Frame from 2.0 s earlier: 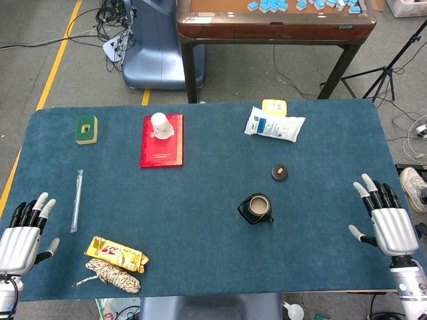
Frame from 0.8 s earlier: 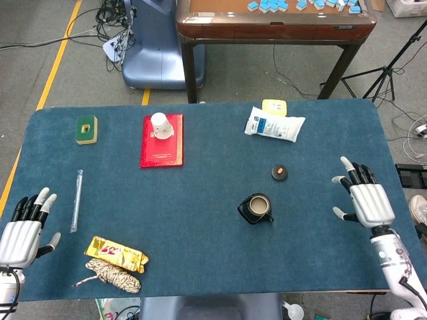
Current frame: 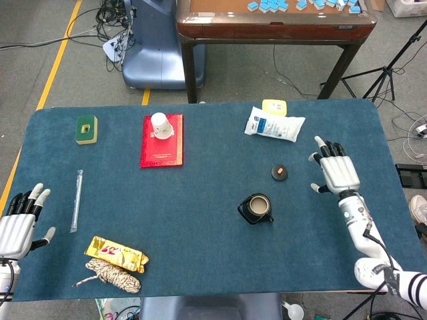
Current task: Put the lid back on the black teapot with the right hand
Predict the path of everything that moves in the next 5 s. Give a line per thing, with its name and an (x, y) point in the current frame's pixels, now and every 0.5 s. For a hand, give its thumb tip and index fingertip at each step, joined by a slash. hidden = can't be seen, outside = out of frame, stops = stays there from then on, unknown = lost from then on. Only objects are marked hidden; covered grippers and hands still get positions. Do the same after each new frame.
left robot hand: (53, 229)/(48, 191) (48, 227)/(43, 189) (46, 227)/(40, 190) (44, 228)/(38, 191) (43, 228)/(37, 191) (42, 228)/(36, 191) (41, 229)/(34, 192) stops
right robot hand: (312, 185)/(310, 159) (298, 178)/(296, 154) (294, 181)/(290, 157) (291, 180)/(288, 157) (285, 181)/(282, 158) (280, 182)/(277, 159) (279, 182)/(275, 160) (278, 183)/(274, 161) (278, 182)/(274, 161) (279, 183)/(275, 164) (278, 183)/(275, 165)

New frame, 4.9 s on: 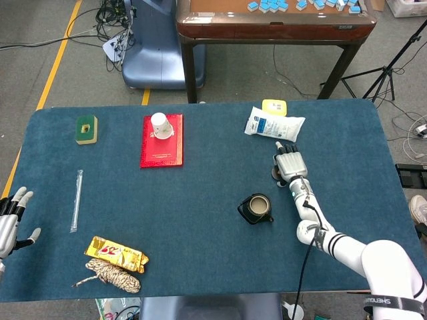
round dark teapot lid: (280, 173) (280, 173) (279, 173) (276, 173) (272, 174) (267, 179) (263, 186) (263, 195) (266, 201) stops
left robot hand: (39, 229)/(32, 193) (39, 229)/(32, 192) (38, 229)/(31, 193) (37, 230)/(29, 193) (36, 230)/(29, 193) (36, 230)/(28, 193) (33, 234)/(24, 197) (30, 240)/(20, 203) (29, 245)/(18, 207) (28, 247)/(17, 209) (27, 248)/(16, 210)
right robot hand: (278, 183)/(275, 165) (278, 183)/(275, 165) (277, 183)/(274, 165) (274, 182)/(272, 165) (270, 184)/(267, 166) (265, 189)/(262, 171) (262, 197)/(257, 177) (262, 206)/(257, 186) (265, 212)/(260, 191) stops

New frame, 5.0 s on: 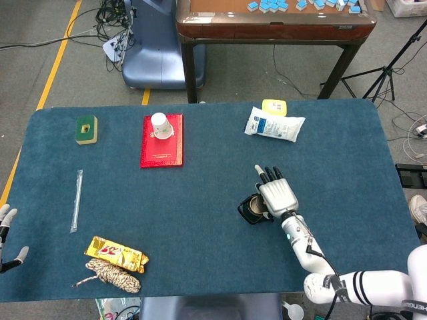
left robot hand: (27, 248)/(16, 210) (25, 249)/(14, 211) (25, 249)/(14, 211) (25, 249)/(14, 211) (25, 249)/(14, 211) (25, 249)/(14, 211) (25, 248)/(13, 211) (23, 249)/(12, 211) (23, 250)/(11, 212) (22, 250)/(10, 213) (21, 251)/(8, 214)
right robot hand: (264, 213)/(259, 193) (263, 213)/(257, 193) (263, 212)/(255, 187) (263, 209)/(257, 186) (268, 210)/(263, 192) (271, 214)/(268, 197) (271, 212)/(268, 196) (269, 209)/(266, 191) (270, 210)/(266, 193) (270, 213)/(266, 195) (270, 214)/(266, 197)

